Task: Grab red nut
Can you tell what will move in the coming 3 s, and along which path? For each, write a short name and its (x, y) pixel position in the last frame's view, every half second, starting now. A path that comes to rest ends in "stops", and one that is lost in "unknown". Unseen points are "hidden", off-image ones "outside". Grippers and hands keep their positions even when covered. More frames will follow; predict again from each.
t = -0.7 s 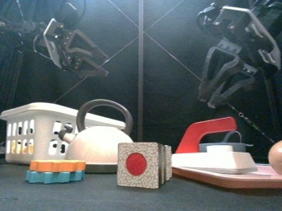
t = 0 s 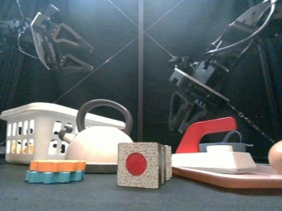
robot's right gripper: (179, 120) (175, 139) (174, 150) (174, 152) stops

